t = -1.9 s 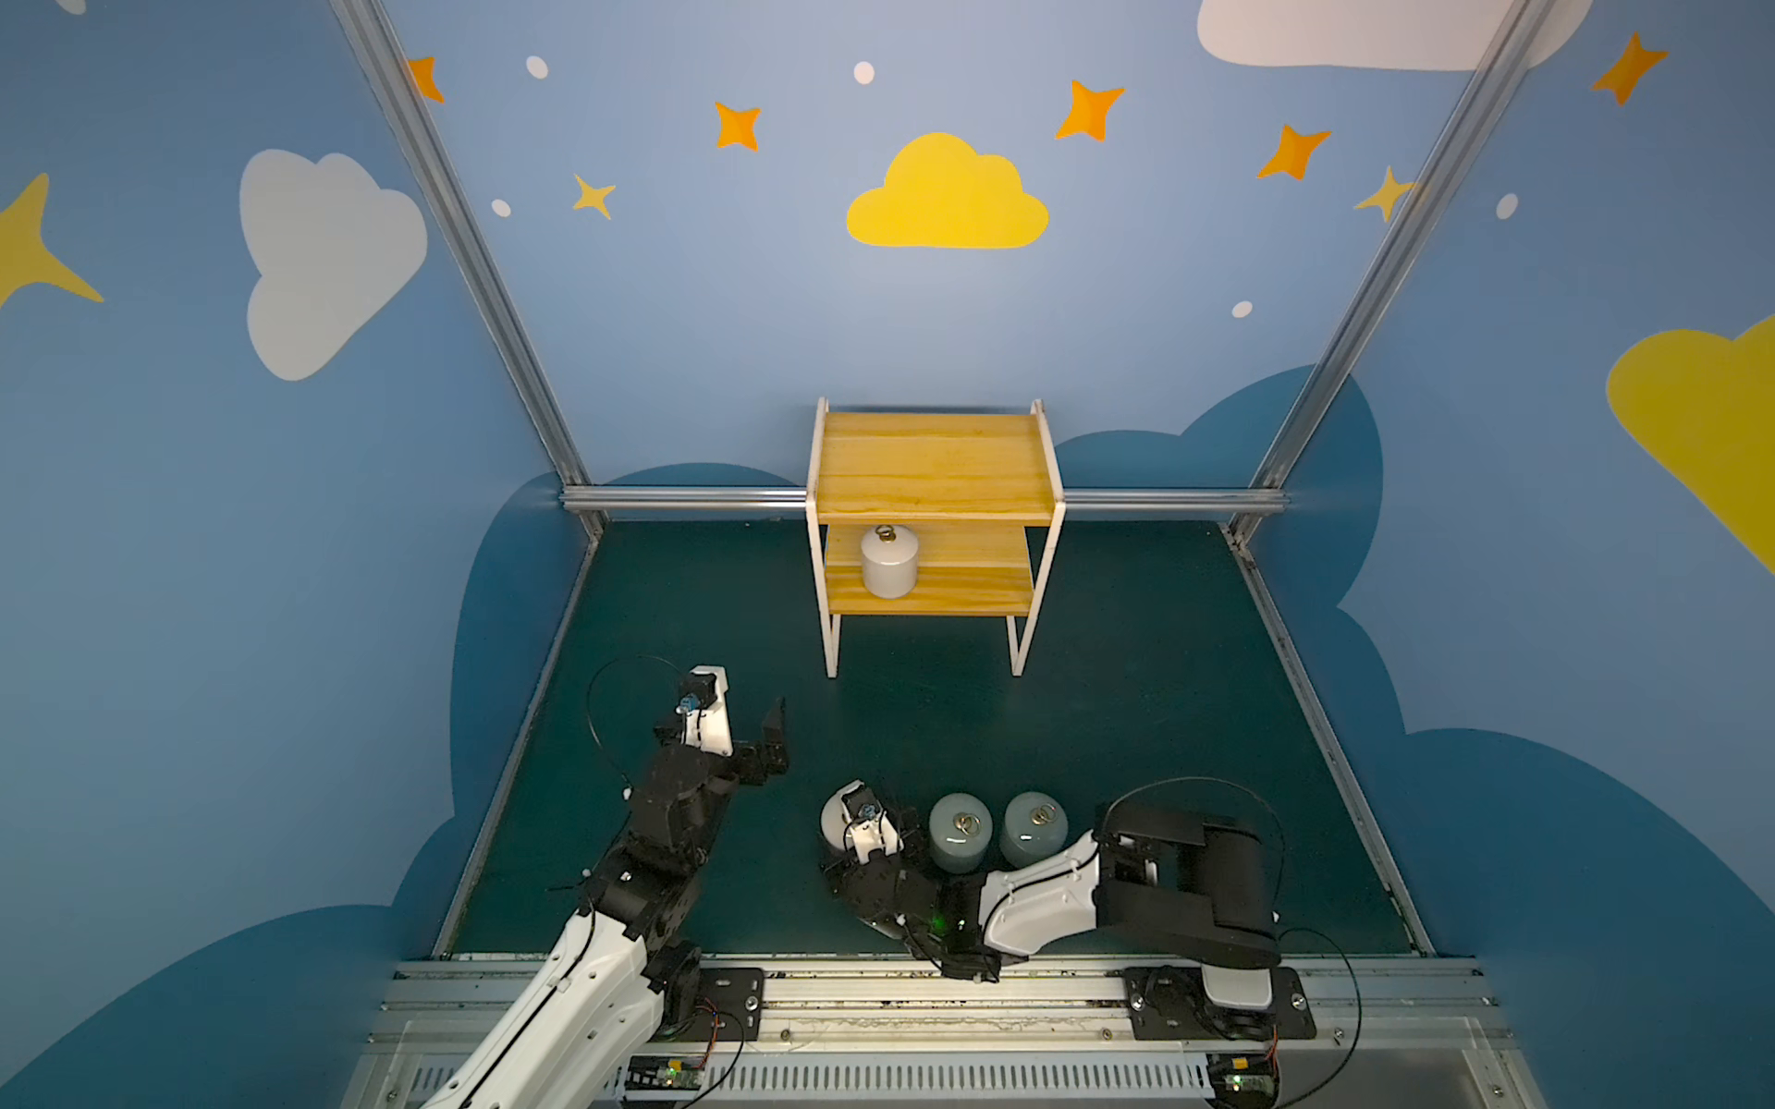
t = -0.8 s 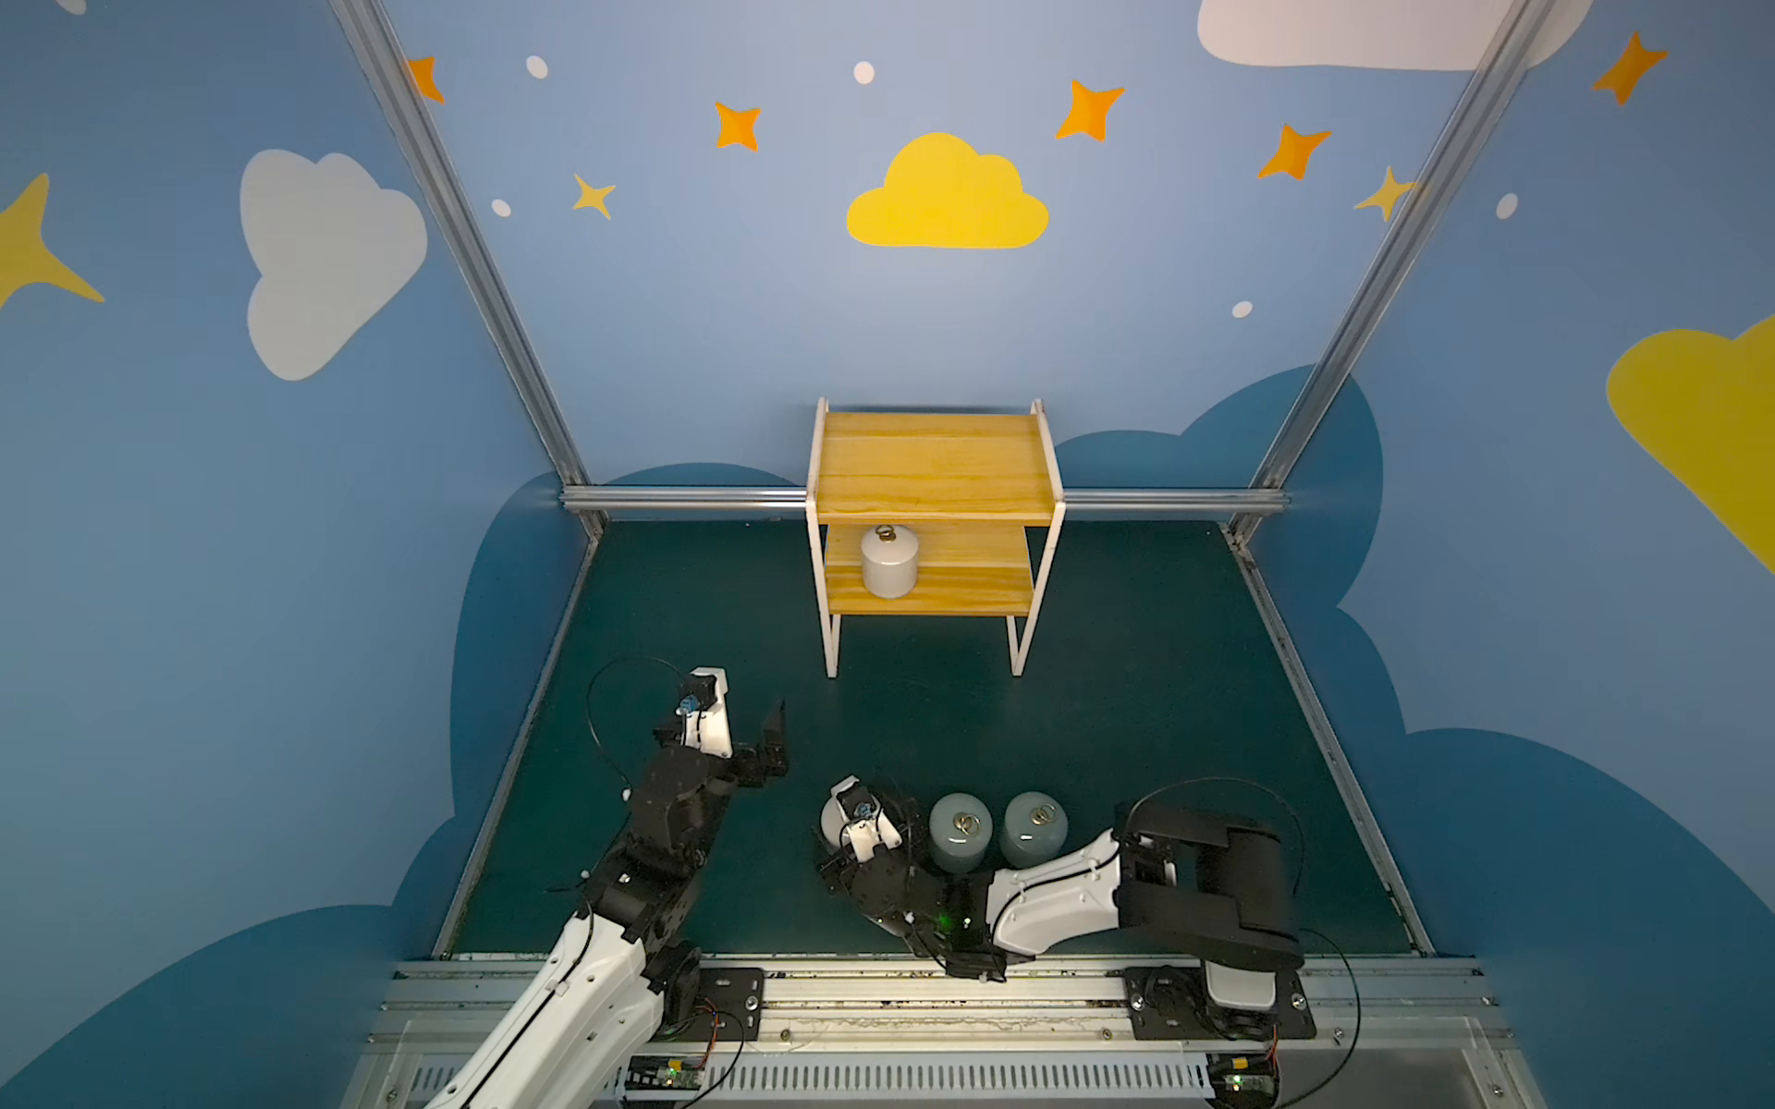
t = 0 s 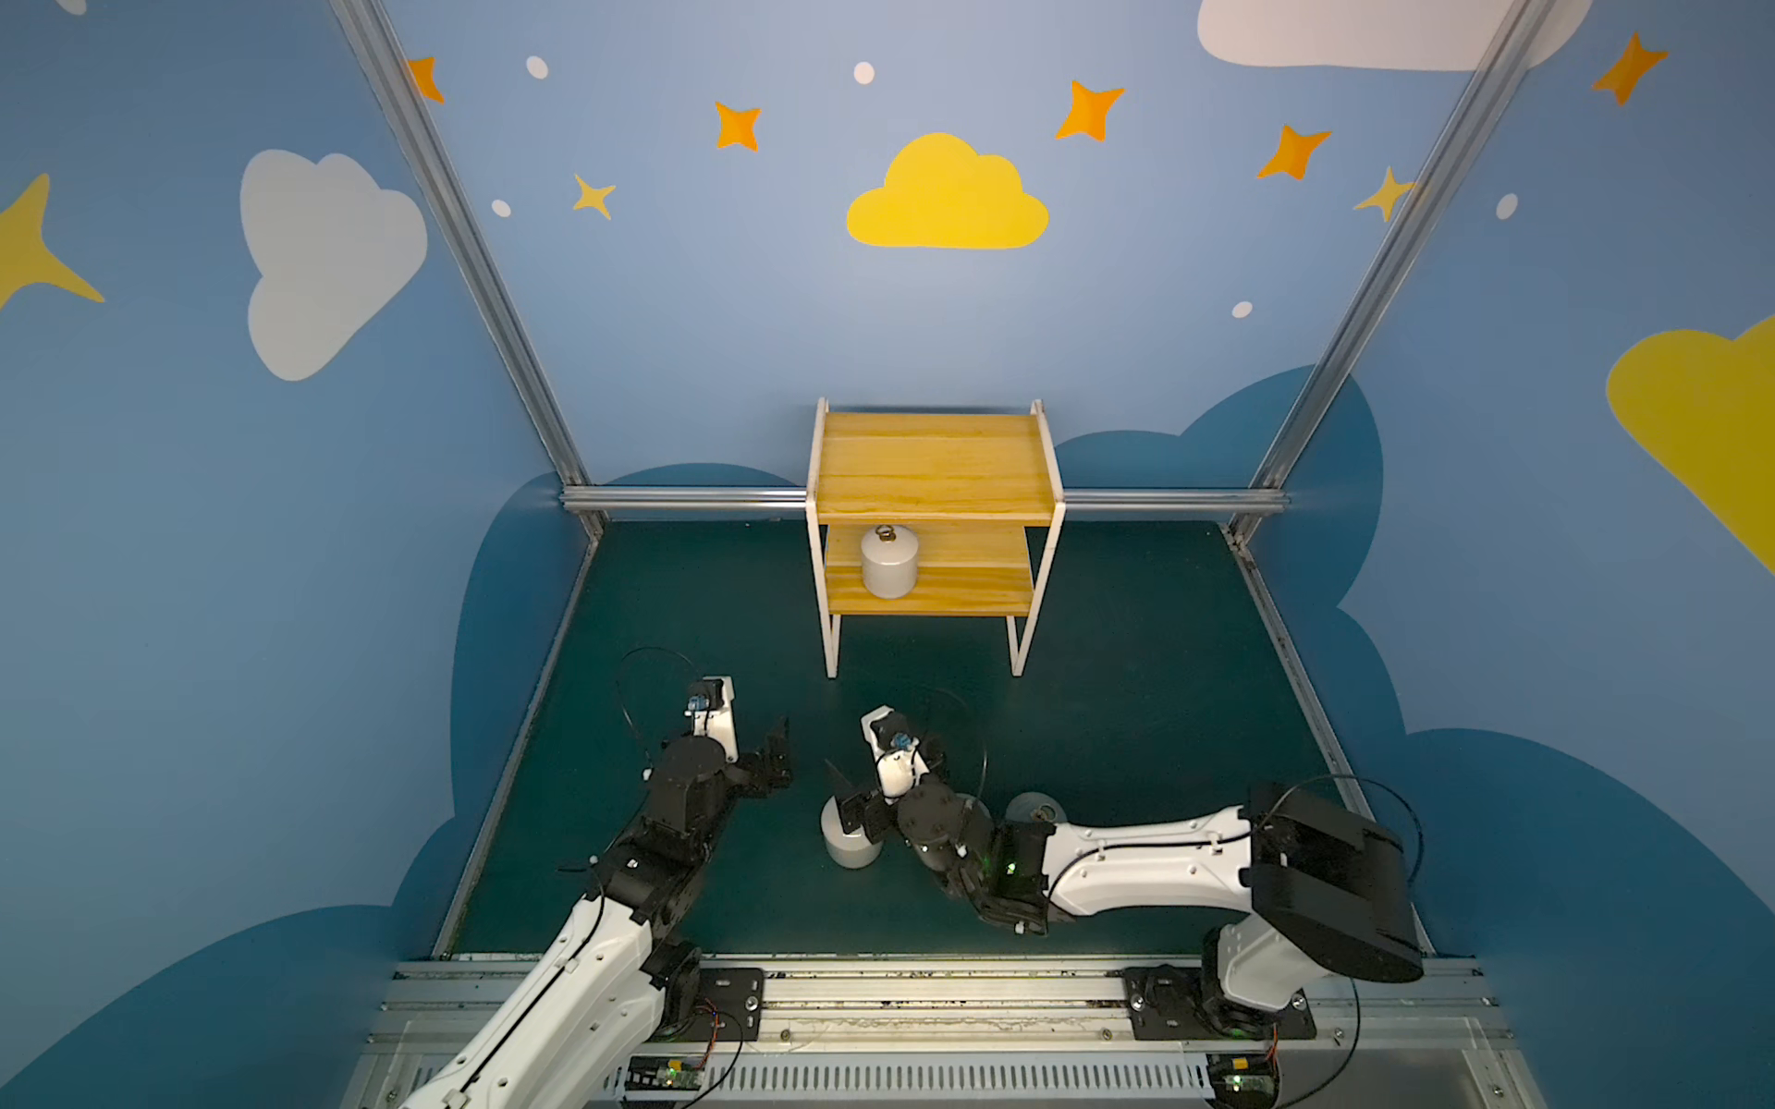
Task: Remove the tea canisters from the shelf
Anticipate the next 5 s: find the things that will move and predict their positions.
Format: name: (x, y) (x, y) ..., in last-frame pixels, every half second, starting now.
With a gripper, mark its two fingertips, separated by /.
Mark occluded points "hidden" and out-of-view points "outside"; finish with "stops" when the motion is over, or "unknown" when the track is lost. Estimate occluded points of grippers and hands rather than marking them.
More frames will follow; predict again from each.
left gripper: (685, 713)/(788, 718) (736, 737)/(799, 760) (770, 768)/(804, 801) (805, 791)/(820, 822) (833, 793)/(844, 821) (832, 785)/(843, 813) (836, 680)/(884, 698) (847, 622)/(929, 632) (843, 598)/(945, 605) (840, 581)/(946, 587) (838, 572)/(941, 580)
right gripper: (829, 782)/(926, 737) (899, 714)/(991, 685) (940, 692)/(1028, 668) (958, 683)/(1045, 663) (967, 690)/(1053, 668) (981, 685)/(1067, 666) (1006, 679)/(1094, 667) (1022, 679)/(1111, 668) (1029, 677)/(1118, 668) stops

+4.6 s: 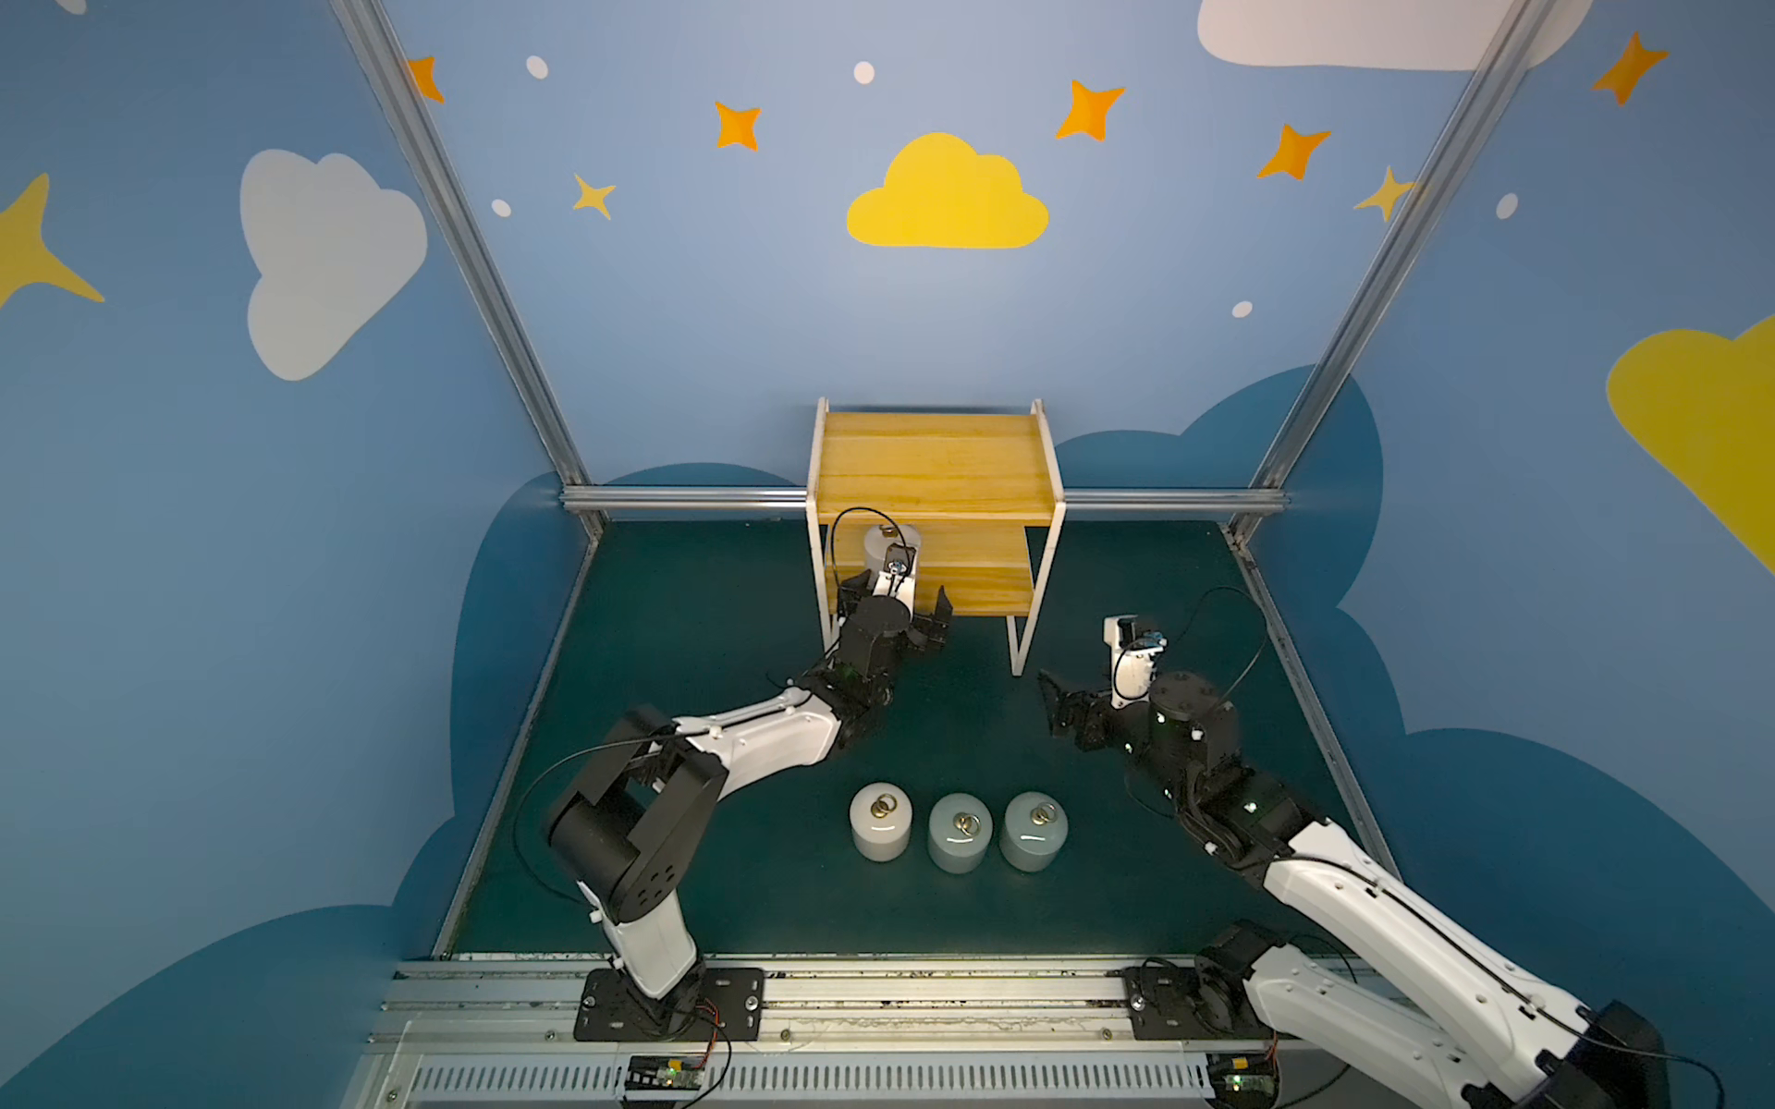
white tea canister: (887, 560) (890, 560) (893, 560) (900, 560) (904, 564) (897, 593) (863, 644) (815, 707) (796, 746) (785, 774) (785, 789)
left gripper: (840, 579)/(946, 585) (838, 571)/(940, 579) (840, 554)/(937, 563) (857, 548)/(935, 563) (862, 551)/(937, 569) (854, 581)/(931, 605) (819, 636)/(899, 661) (771, 707)/(851, 726) (752, 749)/(835, 768) (741, 779)/(824, 796) (741, 794)/(824, 808)
right gripper: (1040, 674)/(1129, 668) (1043, 674)/(1132, 668) (1043, 676)/(1132, 668) (1047, 681)/(1134, 675) (1053, 684)/(1143, 679) (1061, 684)/(1153, 681) (1069, 688)/(1161, 686) stops

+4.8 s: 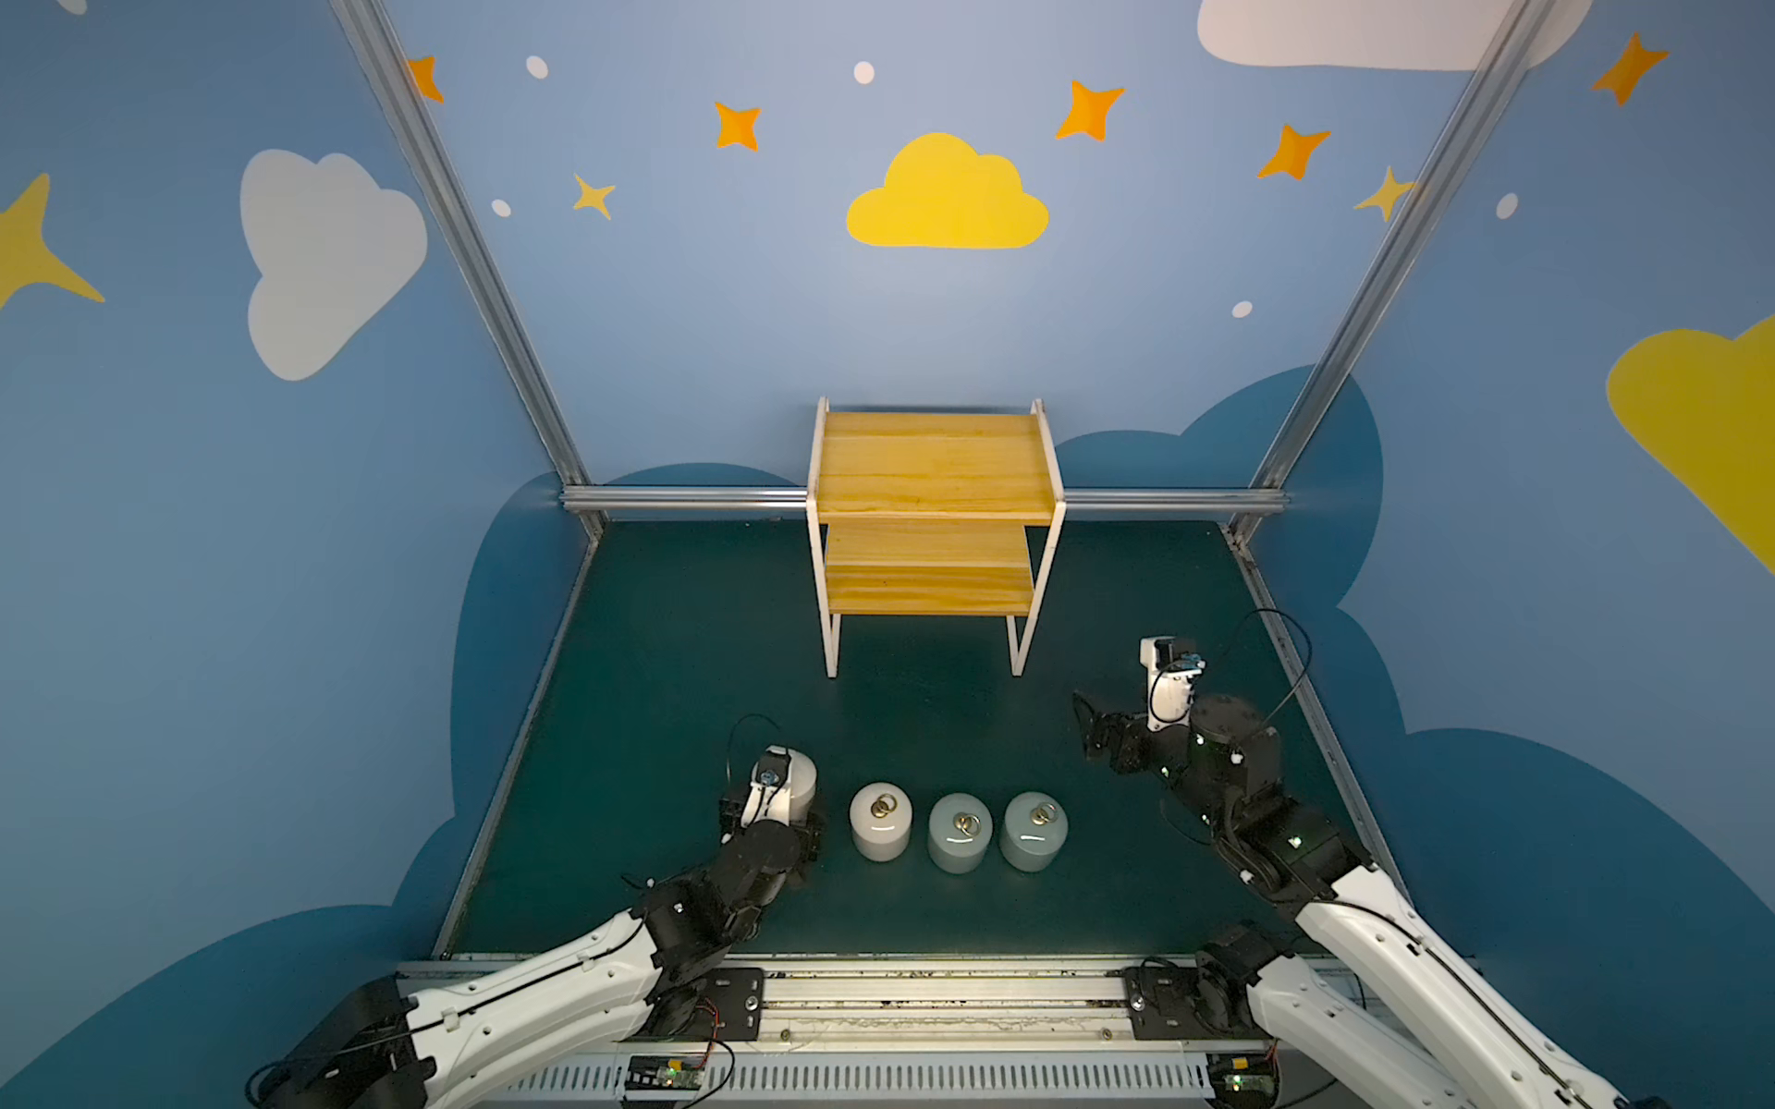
white tea canister: (782, 787) (792, 792) (800, 798) (802, 804) (802, 804) (802, 805) (800, 809) (797, 816) stops

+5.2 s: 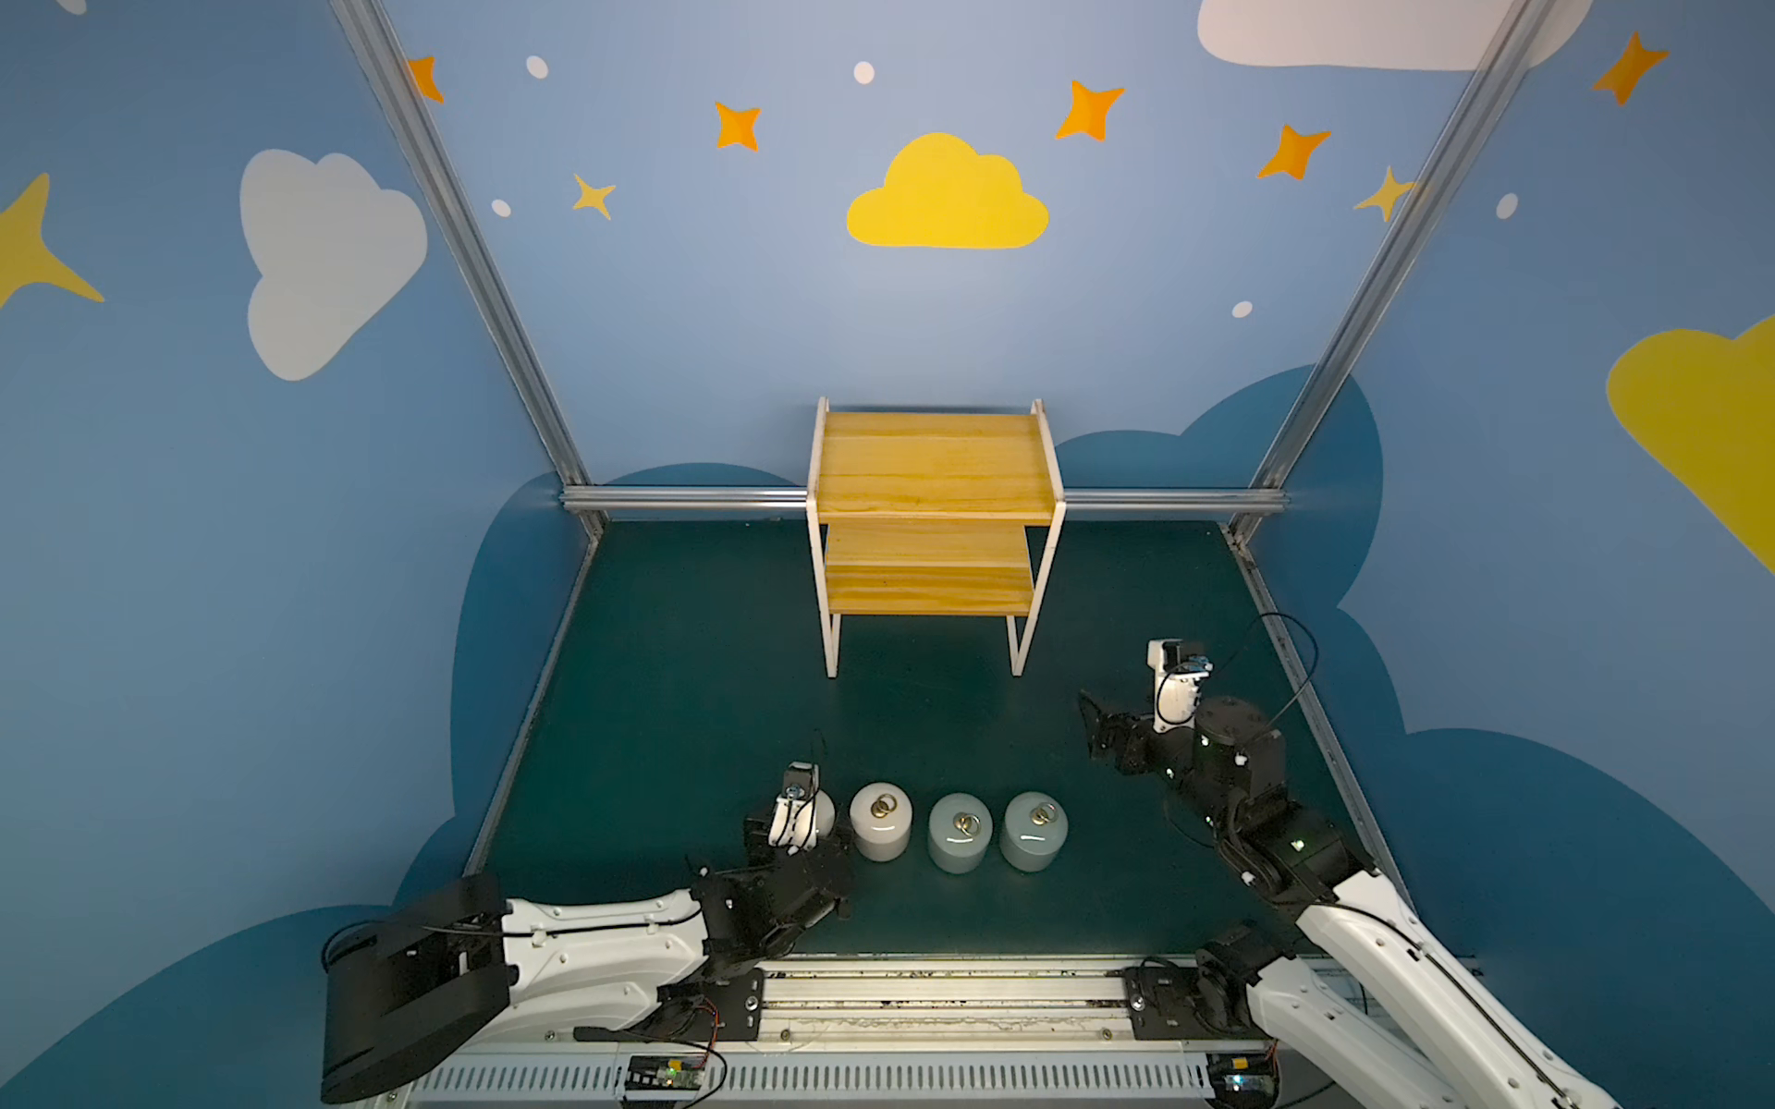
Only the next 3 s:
left gripper: (754, 818)/(843, 832) (738, 807)/(843, 815) (735, 793)/(849, 807) (682, 701)/(790, 701) (655, 701)/(751, 699) (645, 689)/(739, 684) (652, 684)/(746, 681)
right gripper: (1079, 696)/(1168, 696) (1079, 696)/(1168, 696) (1079, 696)/(1168, 696) (1093, 679)/(1181, 676) (1115, 681)/(1199, 680) (1129, 672)/(1215, 673) (1129, 665)/(1217, 667)

